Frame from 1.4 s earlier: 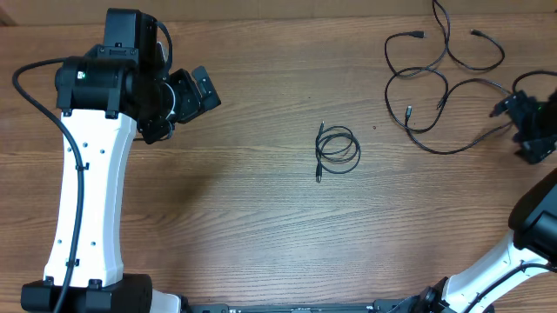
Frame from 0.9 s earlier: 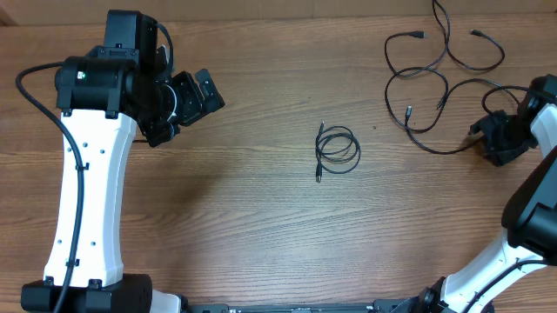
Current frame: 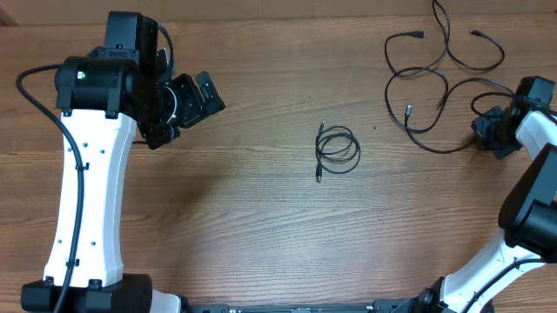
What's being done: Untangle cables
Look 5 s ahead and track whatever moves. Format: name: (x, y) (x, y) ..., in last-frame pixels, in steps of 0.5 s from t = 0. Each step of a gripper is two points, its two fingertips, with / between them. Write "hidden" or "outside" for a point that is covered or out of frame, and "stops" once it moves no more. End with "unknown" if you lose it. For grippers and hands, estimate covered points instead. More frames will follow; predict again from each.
long black USB cable: (446, 113) (448, 108) (450, 103) (454, 103) (460, 105) (463, 109) (462, 115) (457, 118) (451, 120) (446, 121) (446, 121)
robot's right gripper: (481, 136)/(481, 137) (505, 100)/(524, 130) (457, 93)/(477, 119) (404, 90)/(433, 105) (406, 106)/(414, 106) (402, 110)/(416, 110) (407, 118)/(407, 118) (391, 128)/(391, 128) (379, 118)/(402, 114) (451, 95)/(493, 110) (497, 124)/(521, 144)

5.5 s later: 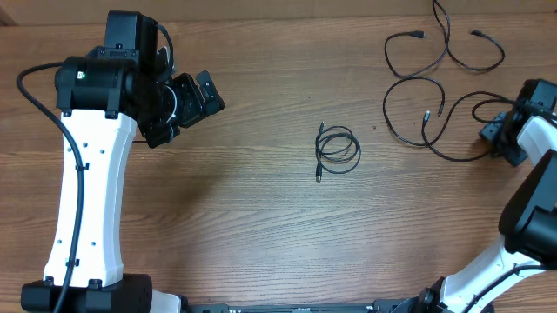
robot's left gripper: (181, 130)/(223, 105) (181, 129)/(223, 104) (181, 128)/(223, 104) (181, 128)/(223, 103) (181, 129)/(223, 104) (182, 138)/(227, 121) (182, 155)/(226, 142) (164, 193)/(217, 193) (170, 231)/(219, 225) (173, 227)/(222, 219) (169, 215)/(219, 207)
robot's right gripper: (492, 136)/(512, 153) (495, 136)/(501, 141) (497, 125)/(501, 130) (498, 91)/(530, 119) (425, 106)/(450, 135) (347, 118)/(379, 135) (329, 133)/(366, 147) (327, 137)/(364, 151) (303, 141)/(340, 155) (280, 144)/(317, 155) (280, 143)/(316, 154)

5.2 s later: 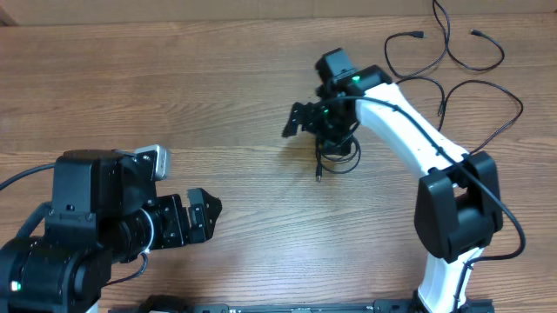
short black USB cable: (335, 150) (335, 150) (335, 150) (335, 150) (335, 150) (329, 153) (313, 153) (292, 148) (272, 148) (256, 144) (240, 157)
robot's left gripper: (170, 212)/(219, 205) (180, 196)/(228, 189) (205, 183)/(251, 179) (220, 184)/(265, 183) (222, 177)/(267, 177) (222, 177)/(267, 177) (220, 167)/(266, 167) (218, 147)/(264, 143) (223, 133)/(269, 134) (217, 127)/(252, 125) (161, 134)/(197, 119)
robot's right gripper: (286, 137)/(321, 150) (361, 131)/(395, 155) (353, 128)/(374, 139) (347, 132)/(362, 139) (342, 142)/(354, 148) (347, 150)/(347, 150) (314, 143)/(314, 143) (298, 133)/(298, 133) (274, 136)/(274, 136) (275, 137)/(275, 137) (282, 136)/(282, 136)

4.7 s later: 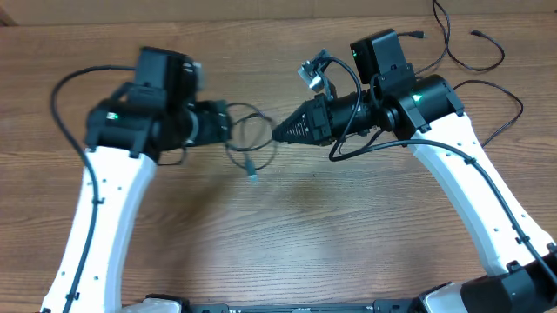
short black USB cable: (249, 139) (234, 169) (234, 169) (234, 169) (234, 169) (237, 171) (256, 136) (261, 119) (256, 116) (245, 121) (248, 128)
robot's left gripper: (193, 130)/(229, 123) (165, 135)/(201, 120) (189, 161)/(222, 150) (232, 164)/(257, 159) (233, 160)/(246, 157) (241, 160)/(241, 160) (251, 107)/(251, 107) (245, 111)/(245, 111) (242, 110)/(243, 110) (222, 113)/(222, 113) (241, 109)/(241, 109)
robot's right gripper: (277, 137)/(277, 137) (292, 134)/(294, 134) (286, 126)/(323, 131) (290, 128)/(328, 134) (292, 128)/(331, 134) (294, 126)/(333, 134) (300, 119)/(341, 129) (279, 113)/(314, 124) (267, 123)/(296, 131) (269, 135)/(297, 141) (273, 122)/(306, 130)

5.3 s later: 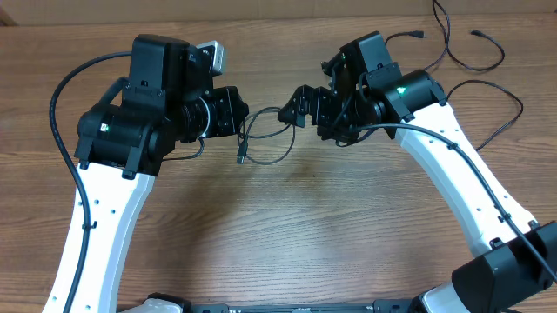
short black USB cable: (262, 135) (277, 134) (276, 137) (251, 148) (226, 158) (211, 163) (207, 163) (207, 163) (210, 160) (238, 144) (278, 129)
robot's left gripper: (246, 109)/(247, 109) (253, 110)/(253, 110) (212, 125)/(212, 125) (174, 131)/(175, 131) (176, 136)/(185, 131) (187, 136)/(201, 130) (200, 147)/(243, 142) (217, 158)/(240, 158) (236, 169)/(236, 169) (267, 136)/(267, 136) (303, 143)/(303, 143)
robot's right gripper: (283, 120)/(318, 131) (297, 138)/(335, 149) (342, 137)/(381, 151) (336, 129)/(373, 145) (319, 135)/(326, 137) (300, 128)/(328, 137) (305, 125)/(344, 136) (337, 121)/(375, 137) (336, 121)/(375, 137) (344, 109)/(381, 130) (330, 91)/(355, 118)

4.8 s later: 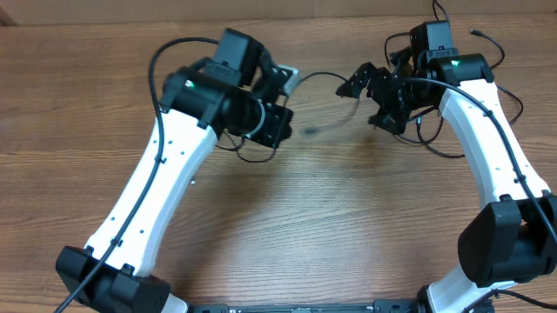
short black USB cable: (274, 126) (283, 132) (294, 135) (301, 141) (305, 150) (368, 131) (439, 126) (464, 133) (464, 154) (465, 169) (463, 177)
robot's left gripper: (293, 135)/(293, 135) (301, 142)/(301, 142) (309, 143)/(309, 143) (311, 145)/(311, 145) (289, 138)/(328, 159) (282, 117)/(325, 141) (275, 117)/(319, 141) (273, 119)/(317, 143) stops
robot's right gripper: (337, 94)/(365, 119) (325, 84)/(344, 112) (318, 83)/(329, 106) (322, 93)/(323, 94) (334, 98)/(334, 98) (421, 63)/(421, 63) (530, 49)/(530, 49) outside outside outside (555, 167)/outside

